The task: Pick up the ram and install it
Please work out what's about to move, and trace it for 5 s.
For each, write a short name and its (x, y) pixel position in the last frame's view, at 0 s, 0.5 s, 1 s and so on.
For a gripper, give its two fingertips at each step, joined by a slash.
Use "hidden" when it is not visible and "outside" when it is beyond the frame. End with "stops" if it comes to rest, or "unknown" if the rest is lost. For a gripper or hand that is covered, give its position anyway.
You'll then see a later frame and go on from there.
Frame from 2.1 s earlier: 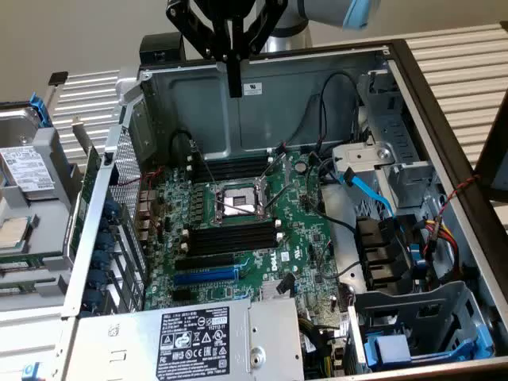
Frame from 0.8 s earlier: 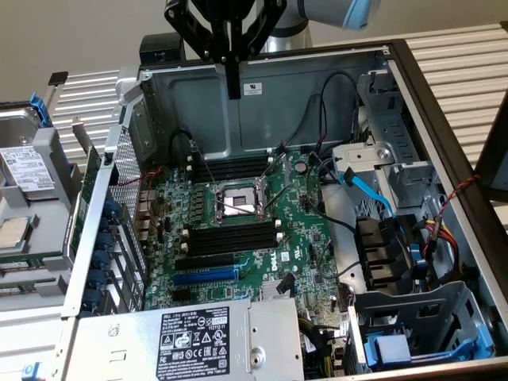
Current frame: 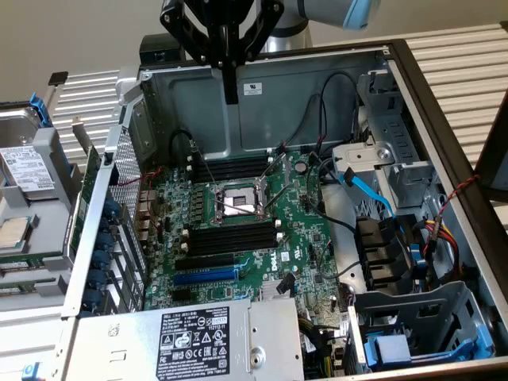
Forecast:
black robot gripper: (229, 104)/(235, 103) (228, 106)/(234, 105) (227, 110)/(233, 109) (224, 116)/(230, 116) (219, 123)/(225, 122) (211, 127)/(217, 126) (199, 132)/(205, 131) (184, 137)/(190, 136) (162, 143)/(168, 143) (141, 148)/(147, 147) (120, 152)/(126, 151)

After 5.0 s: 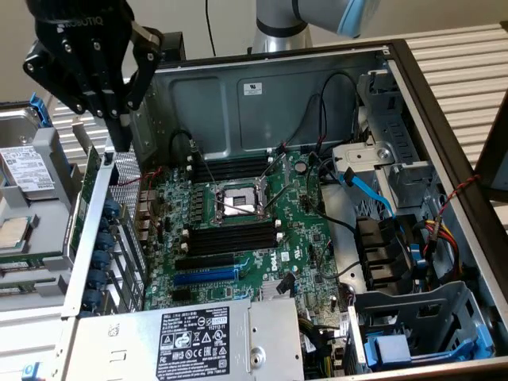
black robot gripper: (120, 152)/(126, 151) (99, 154)/(106, 154) (84, 157)/(90, 156) (71, 160)/(77, 159) (59, 163)/(65, 162) (48, 166)/(54, 165) (33, 167)/(40, 167) (23, 163)/(30, 162) (14, 156)/(21, 156) (0, 157)/(3, 156) outside

